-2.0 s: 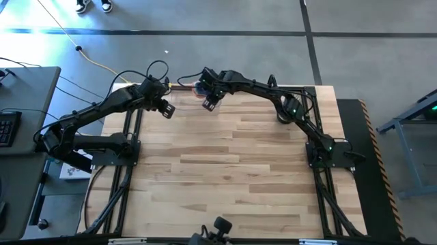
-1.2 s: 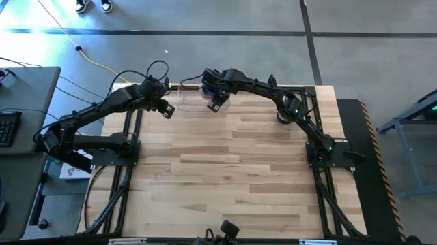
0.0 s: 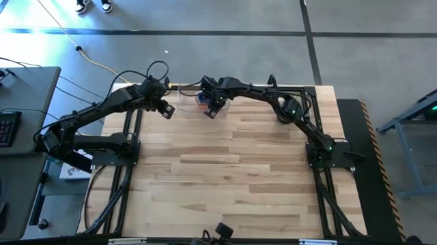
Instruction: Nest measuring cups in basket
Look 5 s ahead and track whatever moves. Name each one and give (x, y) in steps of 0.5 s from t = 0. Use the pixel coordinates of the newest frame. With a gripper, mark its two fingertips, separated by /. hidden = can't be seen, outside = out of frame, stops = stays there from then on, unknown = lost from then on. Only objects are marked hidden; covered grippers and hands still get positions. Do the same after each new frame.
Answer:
robot's left gripper: (165, 103)/(167, 105) (164, 104)/(166, 106) (164, 104)/(166, 106) (164, 104)/(166, 106) (169, 110)/(171, 112) (178, 118)/(180, 121) (170, 132)/(170, 135) (165, 135)/(165, 138) (172, 139)/(172, 142) stops
robot's right gripper: (213, 108)/(216, 105) (213, 109)/(216, 105) (211, 110)/(214, 105) (209, 109)/(215, 102) (208, 104)/(214, 97) (193, 120)/(196, 110) (182, 134)/(186, 124) (185, 124)/(189, 114) (205, 108)/(208, 97) (210, 107)/(213, 96) (215, 112)/(217, 100)

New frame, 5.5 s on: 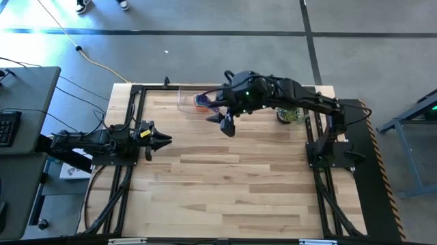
robot's right gripper: (207, 120)/(209, 108) (201, 134)/(203, 121) (198, 153)/(198, 138) (204, 172)/(201, 158) (209, 183)/(204, 169) (215, 193)/(209, 178) (246, 183)/(235, 167) (262, 159)/(250, 145) (257, 147)/(247, 133) (253, 147)/(243, 133) (249, 148)/(241, 135)

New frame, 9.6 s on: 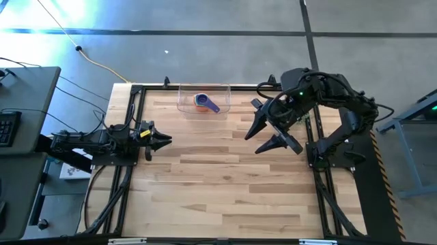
robot's right gripper: (255, 153)/(246, 141) (259, 162)/(248, 149) (260, 165)/(249, 152) (260, 165)/(249, 152) (260, 165)/(249, 152) (261, 165)/(250, 153) (264, 165)/(253, 153) (295, 155)/(281, 142) (338, 137)/(323, 123) (313, 161)/(296, 150) (301, 187)/(290, 171)

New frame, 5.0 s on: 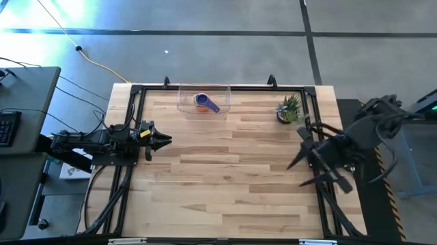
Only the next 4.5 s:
robot's right gripper: (301, 187)/(290, 171) (305, 169)/(295, 156) (290, 156)/(285, 143) (279, 149)/(278, 138) (275, 144)/(275, 134) stops

